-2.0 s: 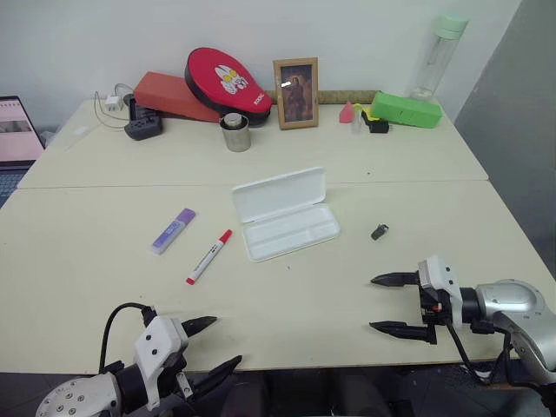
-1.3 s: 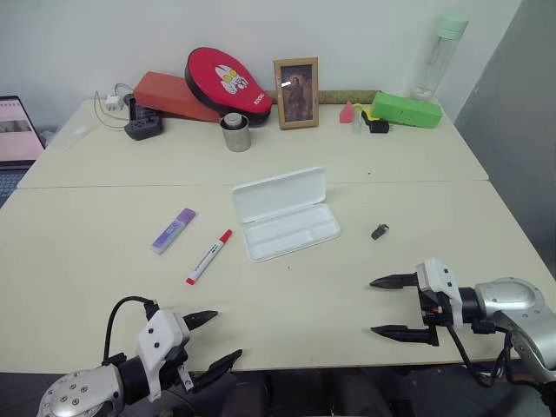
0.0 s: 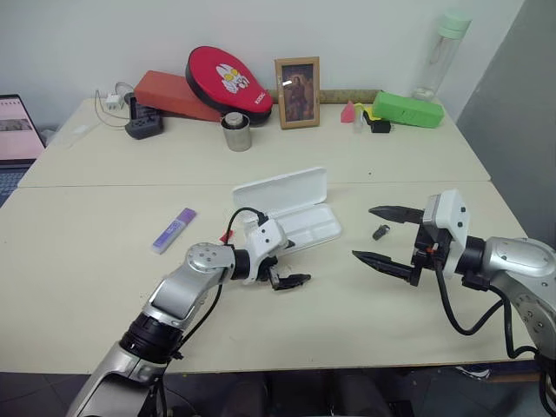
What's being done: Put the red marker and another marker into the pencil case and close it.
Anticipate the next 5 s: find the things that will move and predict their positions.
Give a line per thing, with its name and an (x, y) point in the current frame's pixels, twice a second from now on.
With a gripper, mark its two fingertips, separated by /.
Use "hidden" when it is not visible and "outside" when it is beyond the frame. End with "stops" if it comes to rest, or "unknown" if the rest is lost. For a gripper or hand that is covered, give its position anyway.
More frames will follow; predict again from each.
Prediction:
white plastic pencil case: (285, 215) (285, 215) (286, 216) (299, 232) stops
white marker with red cap: (209, 256) (209, 256) (209, 256) (209, 256) (209, 256) (209, 256) (209, 256) (209, 256) (207, 256) (228, 251) (261, 244)
left gripper: (295, 244)/(311, 276) (301, 243)/(313, 263) (307, 247)/(311, 252) (310, 265)/(313, 271) (310, 267)/(313, 274) (271, 253)/(284, 264) (231, 239)/(255, 255) (210, 240)/(234, 253) (214, 246)/(222, 252) (236, 246)/(240, 253) (267, 239)/(271, 247)
right gripper: (368, 210)/(352, 252) (369, 212)/(353, 254) (381, 199)/(361, 237) (387, 210)/(367, 249) (387, 215)/(367, 254) (373, 212)/(355, 253) (360, 210)/(344, 252) (352, 209)/(337, 252) (352, 208)/(337, 251) (359, 202)/(343, 246) (367, 206)/(348, 248)

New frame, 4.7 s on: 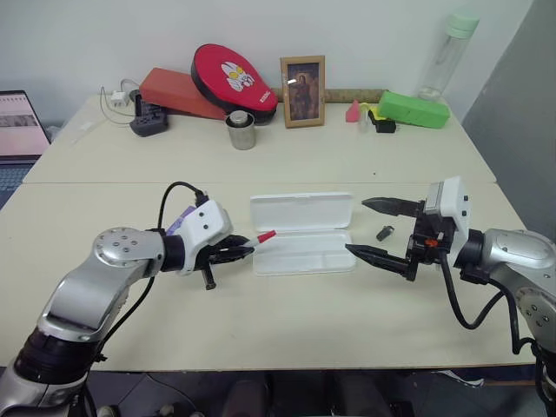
white marker with red cap: (244, 246) (272, 242) (299, 239) (304, 242) stops
purple highlighter marker: (174, 231) (174, 231) (174, 231) (174, 231) (174, 231) (174, 231) (179, 231) (183, 231) (211, 250) (262, 253) (285, 256)
left gripper: (250, 241)/(255, 249) (279, 237)/(282, 246) (307, 234)/(310, 243) (313, 227)/(318, 251) (271, 237)/(285, 268) (182, 224)/(211, 244) (182, 226)/(202, 240) (181, 228)/(193, 235) (208, 245)/(215, 259) (258, 246)/(262, 263) (282, 247)/(285, 264)
right gripper: (361, 202)/(345, 246) (370, 208)/(351, 250) (379, 213)/(357, 255) (381, 215)/(358, 255) (369, 210)/(351, 255) (341, 209)/(331, 259) (338, 211)/(328, 260) (335, 212)/(326, 262) (346, 211)/(335, 258) (362, 216)/(345, 263) (374, 217)/(353, 262)

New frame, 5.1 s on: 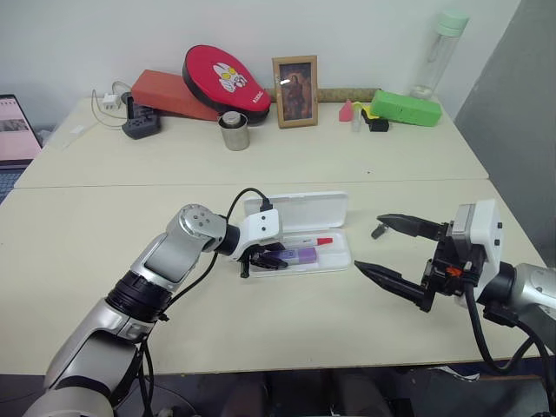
small dark USB stick: (380, 232) (380, 232) (380, 232) (380, 232) (380, 230) (381, 228) (375, 226) (358, 225) (347, 233) (342, 247) (337, 259)
left gripper: (285, 248)/(288, 265) (286, 248)/(288, 268) (288, 242)/(292, 278) (321, 207)/(333, 246) (322, 202)/(335, 242) (323, 197)/(336, 238) (311, 199)/(324, 240) (284, 209)/(292, 250) (271, 216)/(278, 258) (267, 220)/(275, 263) (264, 223)/(272, 267)
right gripper: (376, 217)/(354, 262) (376, 216)/(354, 262) (374, 215)/(352, 256) (403, 216)/(378, 228) (395, 220)/(379, 230) (388, 223)/(379, 231) (379, 223)/(375, 230) (363, 223)/(361, 231) (352, 228)/(352, 239) (344, 237)/(347, 253) (335, 240)/(344, 267)

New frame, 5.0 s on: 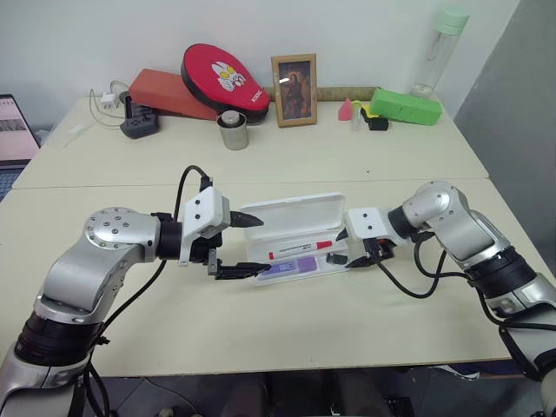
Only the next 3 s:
white plastic pencil case: (295, 239) (295, 239) (295, 239) (296, 245) (297, 252) (299, 256) (300, 257)
left gripper: (264, 223)/(272, 267) (240, 191)/(258, 228) (201, 180)/(228, 215) (211, 196)/(234, 235) (221, 213)/(239, 254) (226, 216)/(243, 257) (215, 198)/(239, 228)
right gripper: (335, 240)/(344, 267) (342, 169)/(341, 212) (306, 147)/(301, 170) (306, 184)/(303, 200) (307, 221)/(306, 230) (309, 244)/(309, 248) (317, 231)/(317, 235)

